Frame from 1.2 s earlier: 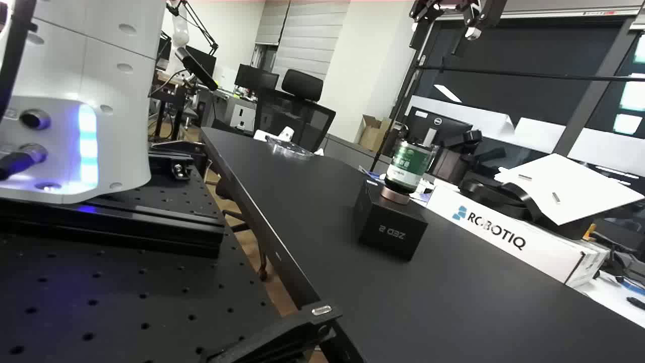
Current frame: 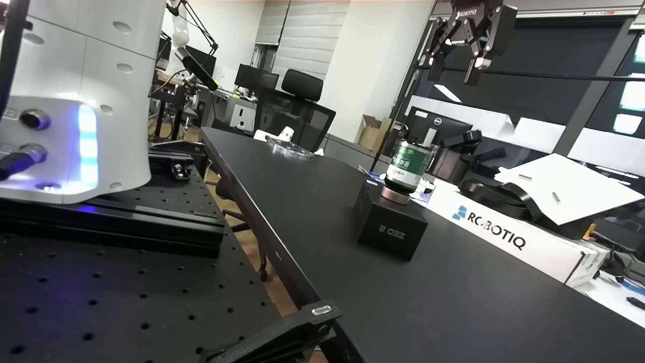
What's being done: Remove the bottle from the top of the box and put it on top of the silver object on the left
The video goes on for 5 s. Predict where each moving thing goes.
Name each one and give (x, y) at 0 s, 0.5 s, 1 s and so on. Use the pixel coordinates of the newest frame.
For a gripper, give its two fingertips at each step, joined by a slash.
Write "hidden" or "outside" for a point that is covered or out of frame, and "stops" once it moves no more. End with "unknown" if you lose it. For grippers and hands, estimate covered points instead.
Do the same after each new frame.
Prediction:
green-labeled bottle: (407, 169) (407, 169) (407, 169) (407, 169) (405, 169) (405, 169) (398, 156) (373, 138) (335, 127) (307, 120) (298, 122)
black robot gripper: (432, 80)/(470, 85) (420, 107)/(457, 115) (408, 133)/(444, 145) (401, 147)/(435, 162) (397, 151)/(430, 166) (396, 154)/(423, 167) (389, 141)/(410, 154) (365, 124)/(384, 136) (327, 115)/(345, 124) (299, 110)/(317, 116) (291, 111)/(308, 117)

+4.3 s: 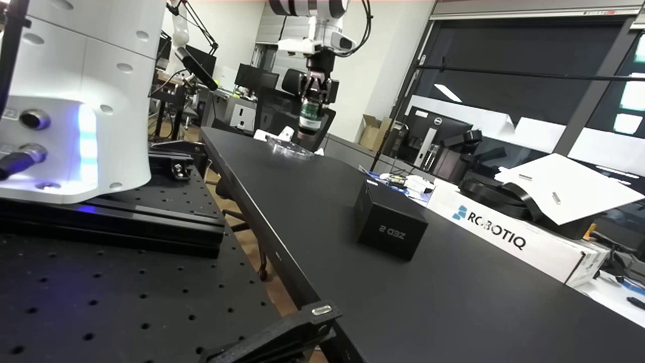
green-labeled bottle: (310, 119) (301, 121) (292, 123) (286, 124) (293, 124) (304, 123) (308, 125) (307, 131) (305, 138) stops
black robot gripper: (302, 109)/(319, 116) (294, 111)/(311, 117) (285, 113)/(303, 118) (279, 114)/(297, 119) (286, 114)/(304, 119) (297, 113)/(315, 118) (301, 116)/(317, 121) (300, 123)/(316, 128) (298, 130)/(315, 135) (295, 118)/(314, 124) (291, 107)/(313, 113)

